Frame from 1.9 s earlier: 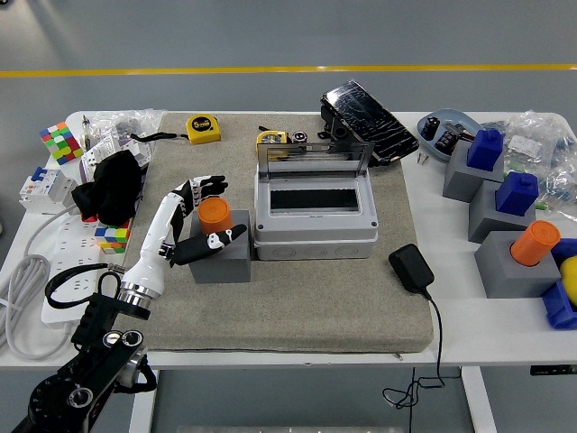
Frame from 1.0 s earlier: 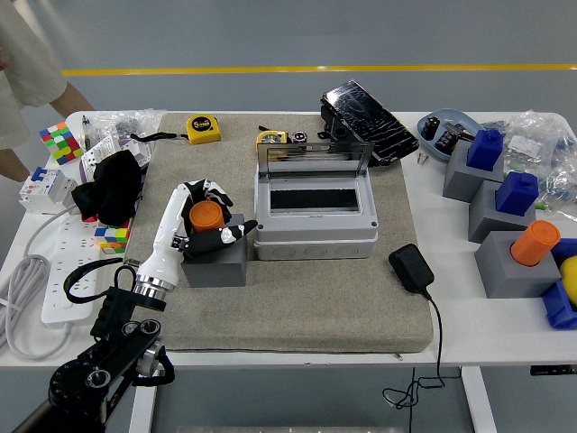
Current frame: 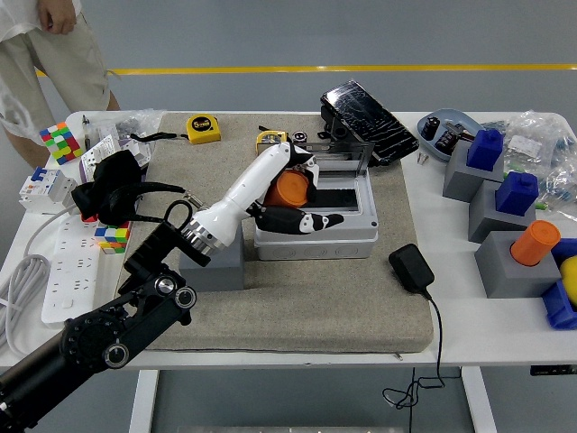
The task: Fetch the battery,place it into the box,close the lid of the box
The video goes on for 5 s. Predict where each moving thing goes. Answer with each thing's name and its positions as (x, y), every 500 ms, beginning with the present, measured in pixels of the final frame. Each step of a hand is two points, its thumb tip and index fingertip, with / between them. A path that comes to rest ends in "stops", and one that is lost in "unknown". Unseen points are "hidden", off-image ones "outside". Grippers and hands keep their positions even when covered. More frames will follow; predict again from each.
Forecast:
orange cylindrical battery: (286, 192) (343, 207) (317, 201) (303, 198) (298, 190) (288, 195) hidden (296, 193) (293, 189) hidden hidden
white and black robot hand: (343, 218)/(315, 184) (374, 244)/(364, 220) (348, 238)/(343, 214) (334, 234)/(334, 209) (333, 226)/(329, 198) (334, 226)/(353, 180) (360, 235)/(377, 183) (353, 231)/(356, 177) (305, 217)/(294, 169) (296, 210)/(282, 162) (323, 174)/(309, 121)
human hand on the left: (74, 23)/(68, 32) outside outside outside outside outside outside outside (30, 61)/(25, 69) (63, 74)/(60, 84) (101, 102)/(96, 110)
human hand on the right: outside (80, 18)/(87, 21) (82, 17)/(89, 21) (83, 17)/(89, 21) (83, 17)/(89, 21) (83, 18)/(90, 22) (84, 19)/(91, 23) (95, 16)/(99, 21) (133, 5)/(139, 10) (151, 8)/(154, 14) (212, 17)/(216, 25)

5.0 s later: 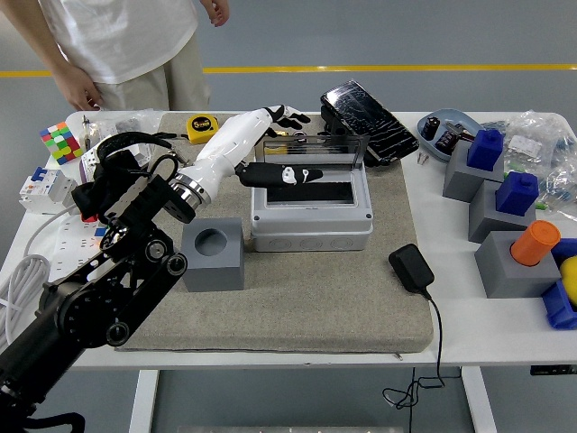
white and black robot hand: (323, 174)/(309, 121) (340, 192)/(330, 134) (340, 212)/(334, 151) (353, 250)/(350, 189) (324, 198)/(317, 141) (223, 150)/(211, 108) (130, 141)/(114, 111) (128, 142)/(114, 113) (134, 145)/(118, 116) (138, 143)/(122, 112) (140, 139)/(124, 107)
human hand on the left: (101, 102)/(96, 110) (96, 91)/(96, 96) (126, 80)/(125, 85) (131, 67)/(130, 72) outside outside outside outside outside outside outside
human hand on the right: (212, 17)/(216, 25) (252, 98)/(269, 109) (273, 137)/(290, 145) (279, 149)/(292, 159) (120, 86)/(127, 105) outside outside outside outside outside outside

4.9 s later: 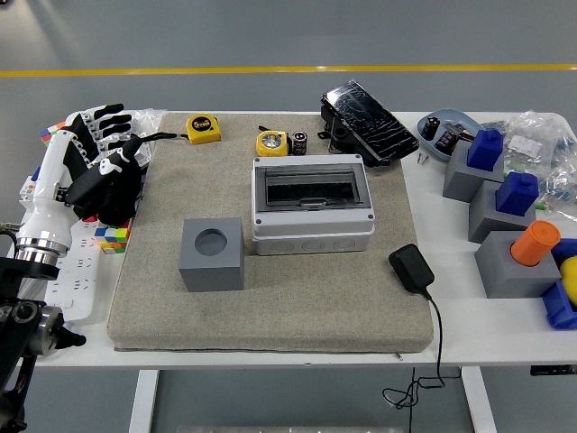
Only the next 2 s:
white and black robot hand: (140, 139)/(124, 106) (142, 141)/(125, 107) (144, 139)/(128, 106) (146, 138)/(131, 104) (149, 137)/(137, 105)

